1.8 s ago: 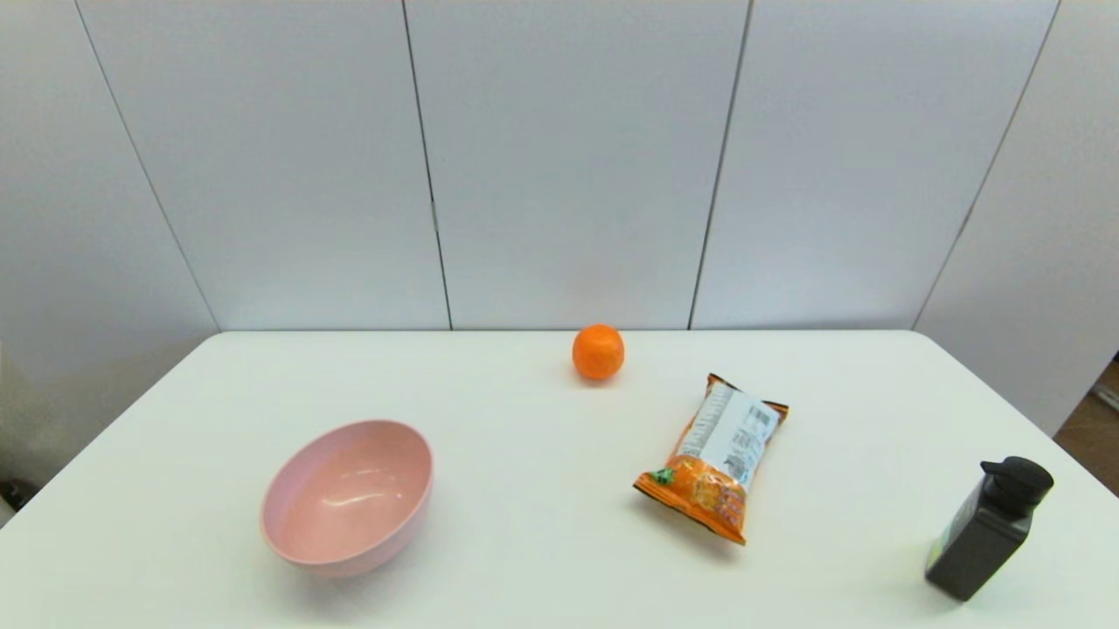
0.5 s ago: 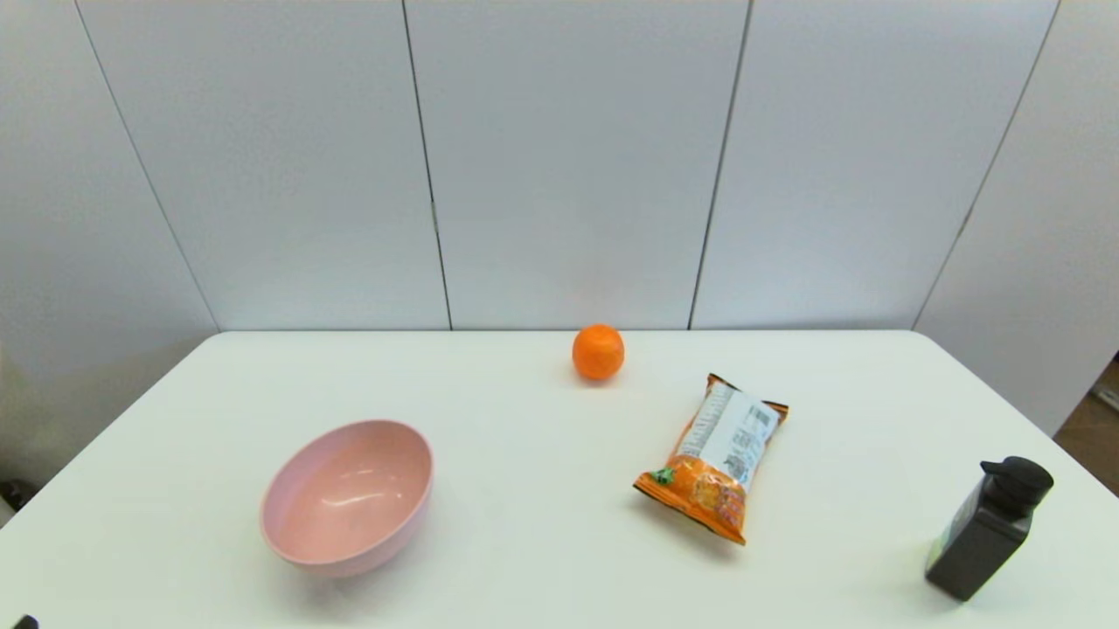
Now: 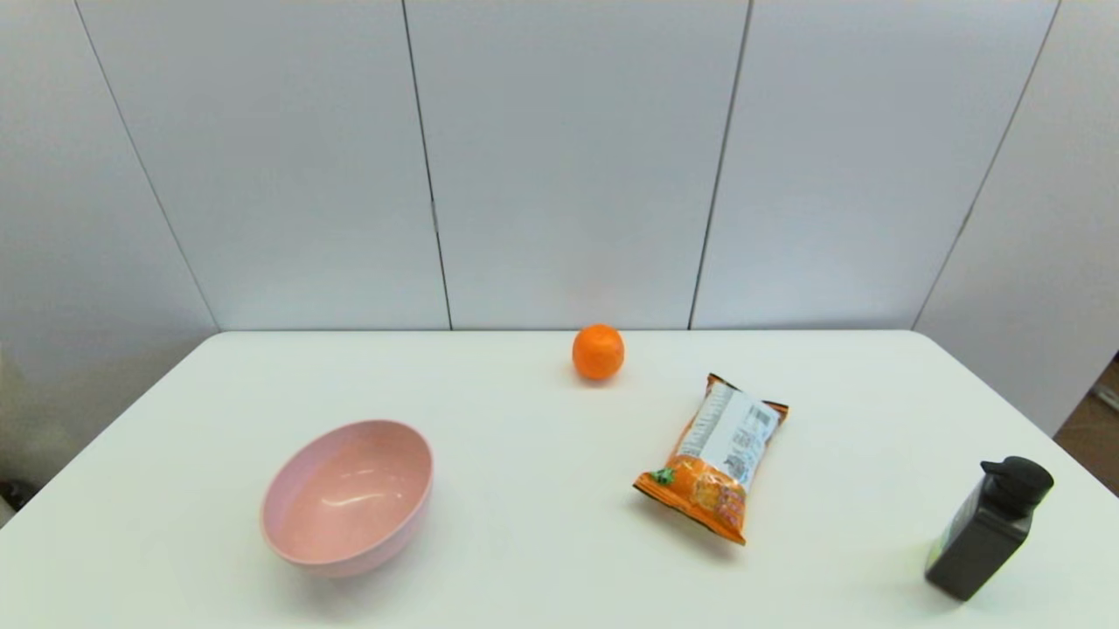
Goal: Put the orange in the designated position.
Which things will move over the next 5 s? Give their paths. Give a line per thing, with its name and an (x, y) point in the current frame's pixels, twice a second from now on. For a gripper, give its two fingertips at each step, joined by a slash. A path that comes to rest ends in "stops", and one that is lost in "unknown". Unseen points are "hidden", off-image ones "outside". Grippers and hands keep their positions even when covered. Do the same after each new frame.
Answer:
orange: (598, 353) (598, 353) (598, 353) (598, 353) (598, 352) (595, 348) (593, 343) (589, 322) (557, 231) (447, 177) (277, 202)
black robot gripper: outside (233, 63)/(42, 75) (366, 147)/(215, 153) (508, 238)/(399, 237) (630, 318)/(560, 311) (624, 329)/(563, 322) (618, 340)/(566, 333) (613, 334)/(566, 327) (589, 244)/(531, 239) (488, 187)/(414, 187) (327, 209)/(238, 210)

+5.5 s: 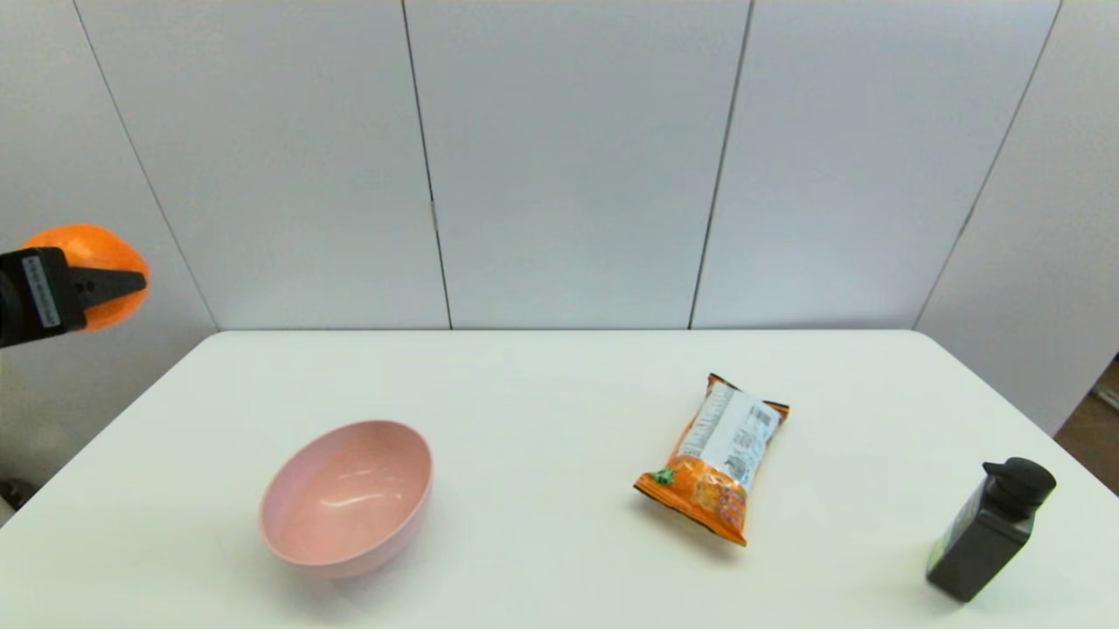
orange: (82, 278) (120, 342) (231, 380) (354, 403) (476, 423) (520, 426) (533, 454) (525, 471) (519, 491) stops
black robot gripper: (143, 281)/(40, 281) (183, 351)/(77, 348) (285, 402)/(186, 393) (398, 430)/(313, 415) (509, 453)/(441, 430) (550, 451)/(491, 430) (563, 477)/(505, 454) (558, 492)/(494, 466) (556, 483)/(463, 450) (476, 369)/(364, 349) (396, 255)/(265, 248)

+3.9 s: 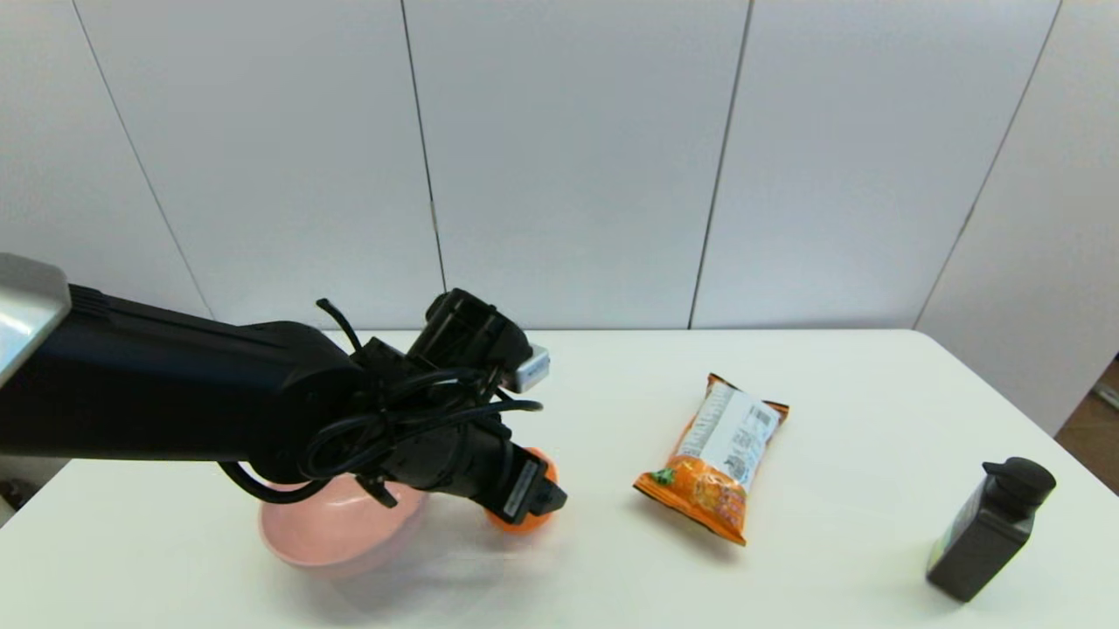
black robot gripper: (566, 498)/(476, 463) (487, 384)/(377, 362) (407, 270)/(278, 262) (332, 164)/(185, 168) outside outside outside outside outside outside outside

